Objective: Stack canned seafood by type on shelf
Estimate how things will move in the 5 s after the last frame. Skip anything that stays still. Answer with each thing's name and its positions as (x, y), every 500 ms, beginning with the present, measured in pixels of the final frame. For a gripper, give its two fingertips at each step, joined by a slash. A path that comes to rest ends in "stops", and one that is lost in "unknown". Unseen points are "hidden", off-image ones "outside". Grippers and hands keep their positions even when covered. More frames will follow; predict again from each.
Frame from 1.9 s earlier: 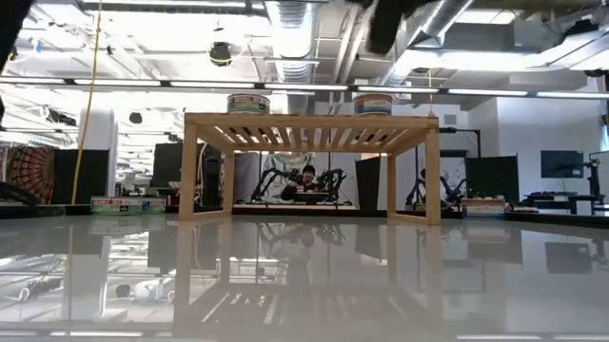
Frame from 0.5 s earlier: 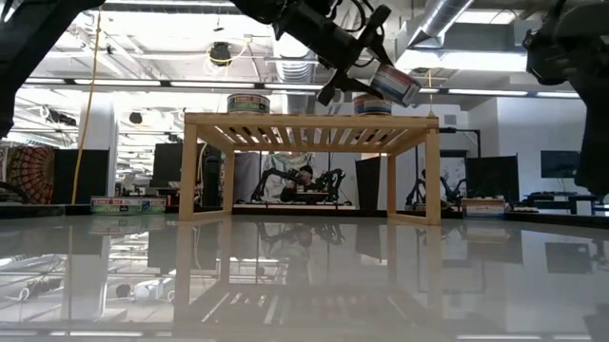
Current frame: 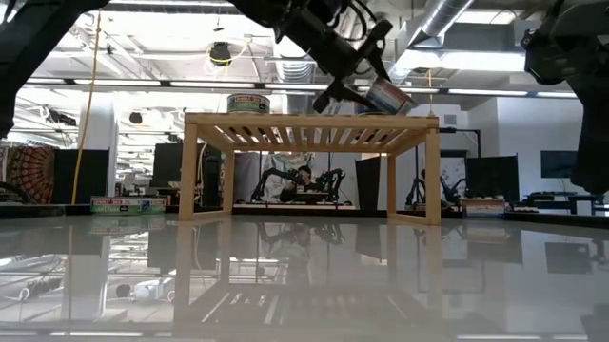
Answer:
orange-label seafood can: (390, 99) (404, 101) (392, 99) (389, 99) (386, 101) (383, 102) stops
left gripper: (379, 109)/(390, 82) (391, 113)/(402, 83) (380, 111)/(391, 81) (378, 113)/(389, 83) (372, 114)/(391, 85) (364, 115)/(392, 89) (359, 115)/(391, 93) (354, 114)/(384, 92) (351, 113)/(381, 92) (353, 112)/(384, 88) (352, 96)/(382, 69)
right gripper: (573, 181)/(595, 194) (601, 181)/(607, 192) outside (604, 181)/(607, 192) (604, 181)/(607, 192) (604, 181)/(607, 192) (605, 181)/(607, 192) outside outside outside outside

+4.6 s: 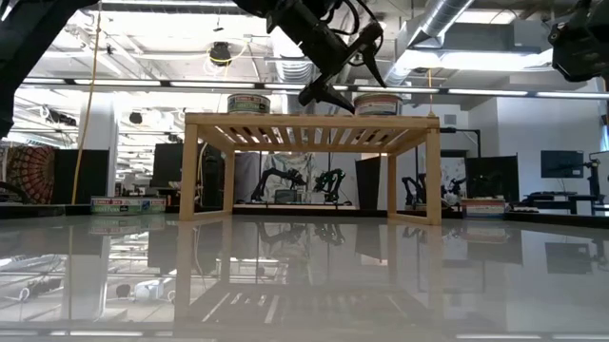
left gripper: (354, 112)/(385, 87) (351, 92)/(381, 64) (348, 71)/(377, 41) (338, 33)/(370, 13) (308, 29)/(355, 0) (295, 46)/(353, 0) (291, 51)/(353, 0) (282, 53)/(345, 0) (269, 48)/(335, 0) (253, 40)/(324, 0) (264, 52)/(338, 0)

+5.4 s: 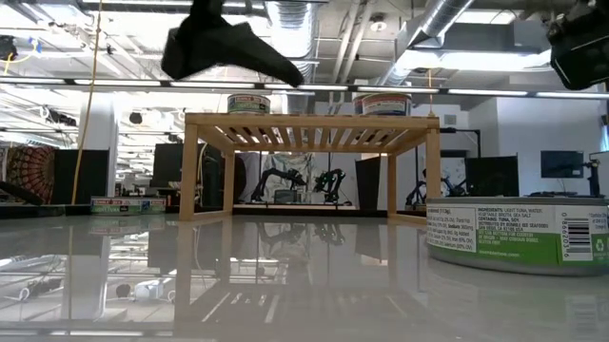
green-label tuna can: (521, 236) (521, 236) (521, 236) (501, 236) (460, 236) (439, 237) (452, 238) (469, 239) (469, 237) (467, 200) (466, 192)
left gripper: (302, 83)/(376, 0) (347, 157)/(427, 57) (352, 182)/(436, 84) (366, 239)/(460, 137) (363, 257)/(460, 157) (340, 255)/(441, 160) (329, 246)/(432, 148) (330, 243)/(436, 138) (355, 265)/(471, 149) (357, 265)/(472, 149) (368, 260)/(474, 145)
right gripper: outside (534, 157)/(566, 198) (532, 185)/(556, 200) (525, 187)/(541, 201) (501, 194)/(532, 219) (480, 197)/(513, 216) (477, 193)/(509, 208) (478, 190)/(509, 201) (482, 188)/(510, 200) (494, 180)/(519, 193) (495, 179)/(520, 192)

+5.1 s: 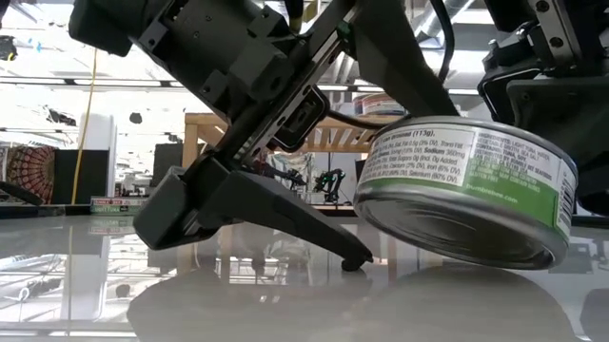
orange-label seafood can: (386, 105) (386, 105) (386, 105) (386, 105) (386, 105) (386, 105) (393, 105) (400, 105) stops
green-label tuna can: (466, 192) (466, 191) (465, 189) (464, 188) (366, 145) (268, 103) (238, 96) (247, 103) (254, 99) (254, 99) (259, 101)
wooden slatted shelf: (311, 167) (311, 167) (311, 167) (311, 167) (311, 167) (311, 167) (319, 167) (327, 167) stops
green-label tuna can: hidden hidden hidden (248, 105) (248, 105) (248, 105) (255, 106) (262, 108) stops
orange-label seafood can: (373, 105) (373, 105) (373, 105) (373, 105) (373, 105) (373, 105) (378, 106) (384, 106) stops
left gripper: (371, 258)/(475, 144) (382, 241)/(465, 138) (393, 224)/(455, 132) (404, 207)/(444, 125) (327, 159)/(352, 100) (249, 111)/(260, 76) (228, 103)/(234, 79) (238, 110)/(244, 88) (243, 105)/(248, 83) (243, 105)/(248, 83) (250, 109)/(265, 87)
right gripper: (495, 179)/(520, 192) (510, 155)/(529, 174) (525, 132)/(539, 155) (540, 109)/(549, 137) (515, 142)/(526, 160) (489, 174)/(503, 183) (469, 183)/(481, 193) (467, 184)/(476, 194) (470, 186)/(478, 194) stops

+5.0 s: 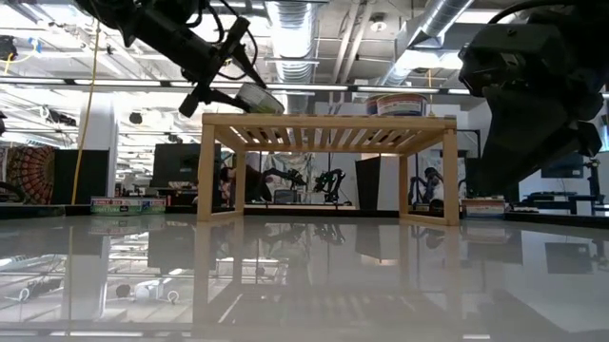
left gripper: (250, 109)/(265, 87) (248, 111)/(266, 87) (249, 110)/(267, 83) (242, 111)/(262, 88) (231, 111)/(252, 85) (223, 108)/(244, 85) (226, 109)/(248, 87) (230, 110)/(252, 88) (234, 100)/(256, 74) (238, 71)/(260, 35) (199, 75)/(233, 47)
right gripper: (473, 187)/(481, 195) (479, 188)/(487, 196) (479, 188)/(487, 196) (475, 185)/(483, 193) (473, 185)/(481, 193) (467, 185)/(477, 193) (460, 181)/(473, 192) (453, 177)/(470, 191) (477, 176)/(496, 189) (548, 180)/(564, 188) (571, 181)/(582, 185)

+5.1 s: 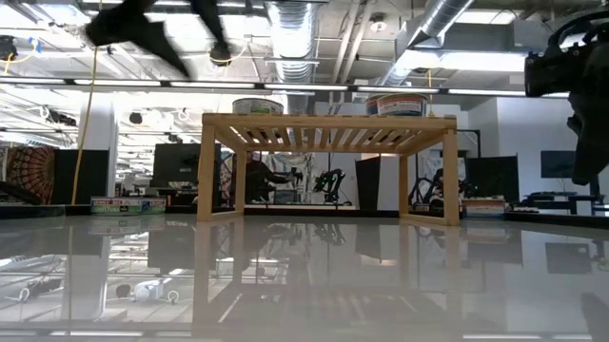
left gripper: (189, 78)/(226, 52) (90, 104)/(144, 89) (27, 132)/(88, 130) (61, 144)/(110, 144) (81, 153)/(116, 154) (108, 170)/(136, 171) (115, 188)/(133, 189) (122, 196)/(129, 195) (126, 198)/(131, 198) (133, 198)/(139, 197) (140, 198)/(148, 197)
right gripper: (573, 181)/(583, 184) (566, 181)/(577, 184) (564, 180)/(575, 183) (546, 176)/(556, 181) (517, 173)/(530, 183) (506, 175)/(520, 184) (493, 177)/(506, 187) (489, 178)/(502, 188) (490, 180)/(502, 188) (494, 181)/(505, 189) (498, 182)/(509, 190)

